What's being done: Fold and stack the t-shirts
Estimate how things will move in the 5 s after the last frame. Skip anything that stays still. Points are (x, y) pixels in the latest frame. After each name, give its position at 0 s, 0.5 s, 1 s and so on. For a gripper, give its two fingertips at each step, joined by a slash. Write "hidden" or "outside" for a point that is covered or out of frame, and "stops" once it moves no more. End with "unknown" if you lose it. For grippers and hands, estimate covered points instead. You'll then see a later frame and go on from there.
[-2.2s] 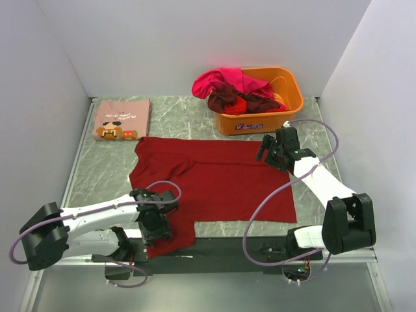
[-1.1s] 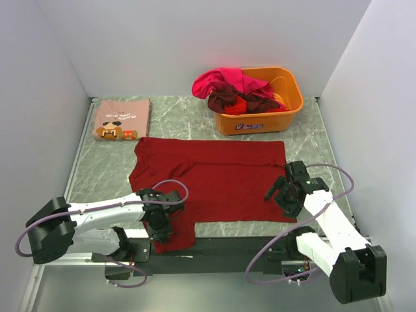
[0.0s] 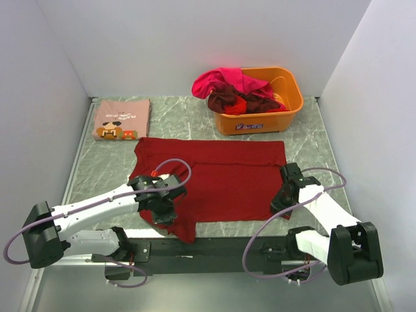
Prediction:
dark red t-shirt: (207, 184) (209, 178) (210, 173) (211, 168) (211, 169) (212, 173) (213, 171) (211, 167) stops
robot's left gripper: (170, 223)/(170, 223) (174, 205)/(174, 205) (171, 183)/(171, 183) (165, 163)/(165, 163) (158, 155)/(158, 155) (150, 179)/(150, 179) (151, 177)/(151, 177) (152, 164)/(152, 164) (147, 155)/(164, 144) (147, 168)/(165, 155) (167, 172)/(183, 161)
robot's right gripper: (272, 212)/(272, 213) (272, 204)/(272, 204) (271, 190)/(271, 190) (266, 178)/(266, 178) (265, 175)/(265, 175) (276, 208)/(276, 208) (276, 191)/(276, 191) (271, 176)/(271, 176) (267, 156)/(278, 161) (261, 171)/(275, 177) (251, 166)/(266, 174)

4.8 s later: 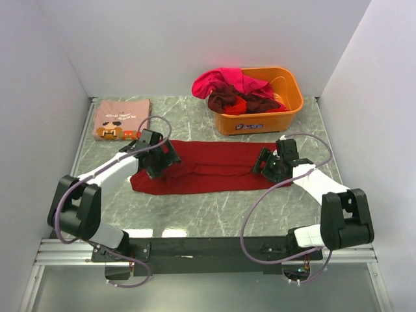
dark red t-shirt: (211, 167) (211, 166) (211, 164) (208, 166) (199, 170) (196, 171) (197, 170) (208, 184) (203, 185) (203, 183) (200, 180)
robot's left gripper: (164, 173)/(180, 162) (168, 159)/(185, 149) (169, 147)/(186, 137) (160, 166)/(177, 156) (136, 175)/(154, 163) (142, 166)/(160, 153) (157, 163)/(174, 152) (186, 144)/(203, 139) (192, 140)/(210, 137) (175, 132)/(194, 127) (172, 123)/(189, 118)
robot's right gripper: (251, 171)/(266, 178) (257, 148)/(272, 156) (262, 144)/(278, 152) (256, 156)/(271, 162) (251, 164)/(265, 171) (242, 155)/(258, 160) (229, 158)/(244, 161) (216, 208)/(230, 206) (194, 219)/(207, 211) (201, 207)/(216, 201) (203, 219)/(217, 213)

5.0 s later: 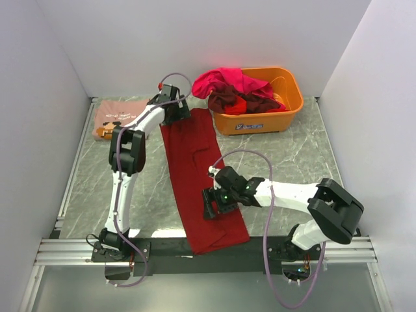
dark red t-shirt: (200, 181) (198, 175) (194, 169) (193, 168) (193, 168) (193, 168) (193, 168) (193, 172) (192, 165) (190, 156) (189, 149)
robot's left gripper: (171, 124)/(188, 119) (172, 115)/(187, 107) (171, 111)/(185, 101) (158, 110)/(176, 101) (172, 211)/(192, 205) (171, 232)/(185, 229) (178, 232)/(178, 232) (175, 237)/(175, 237) (172, 236)/(172, 236) (171, 192)/(171, 192) (167, 160)/(167, 160)
robot's right gripper: (204, 218)/(218, 212) (201, 242)/(212, 232) (204, 229)/(218, 219) (217, 199)/(233, 196) (219, 207)/(232, 206) (223, 219)/(236, 218) (224, 223)/(231, 223) (230, 232)/(230, 232) (228, 227)/(228, 227) (217, 185)/(217, 185) (207, 158)/(207, 158)

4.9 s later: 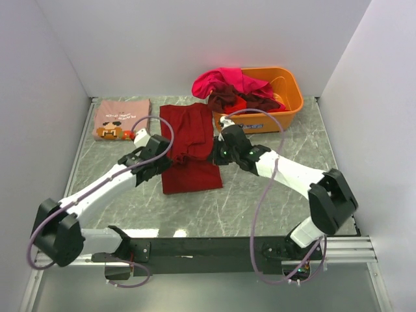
dark red t-shirt: (189, 150) (189, 147) (189, 146) (189, 146) (189, 146) (189, 146) (188, 150) (192, 169) (196, 182) (196, 180) (196, 176)
robot's left gripper: (167, 162)/(167, 162) (166, 149)/(166, 149) (165, 148)/(171, 145) (157, 160)/(175, 150) (157, 191)/(172, 182) (162, 190)/(171, 185) (168, 185)/(168, 185) (165, 211)/(165, 211) (164, 212)/(164, 212) (163, 200)/(163, 200) (166, 176)/(166, 176)
robot's right gripper: (208, 159)/(208, 159) (206, 146)/(206, 146) (206, 145)/(208, 145) (205, 155)/(216, 156) (213, 176)/(223, 177) (213, 179)/(220, 181) (217, 183)/(217, 183) (219, 208)/(219, 208) (225, 221)/(225, 221) (226, 208)/(226, 208) (223, 188)/(223, 188)

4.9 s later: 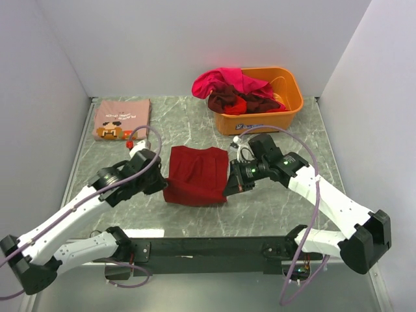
dark red t-shirt: (197, 177) (195, 173) (196, 172) (198, 169) (198, 169) (198, 169) (198, 169) (194, 165) (181, 154) (156, 132) (140, 117)
robot's left gripper: (166, 183)/(166, 183) (166, 158)/(166, 158) (172, 147)/(172, 147) (180, 144)/(180, 144) (169, 144)/(188, 138) (170, 157)/(189, 154) (169, 161)/(186, 159) (183, 159)/(183, 159) (162, 146)/(162, 146) (143, 117)/(143, 117) (132, 95)/(132, 95)
robot's right gripper: (223, 194)/(223, 194) (222, 171)/(222, 171) (224, 162)/(224, 162) (226, 156)/(229, 157) (221, 150)/(235, 154) (228, 163)/(242, 165) (235, 158)/(250, 159) (240, 159)/(256, 160) (243, 160)/(260, 160) stops

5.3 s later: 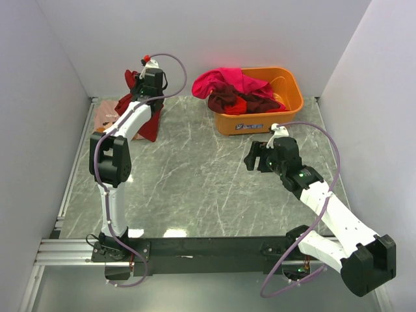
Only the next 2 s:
dark red t-shirt: (139, 112) (130, 112) (126, 117) stops
robot's left gripper: (133, 91)/(133, 91) (120, 92)/(120, 92) (109, 104)/(110, 104) (88, 107)/(108, 102) (127, 114)/(147, 102)

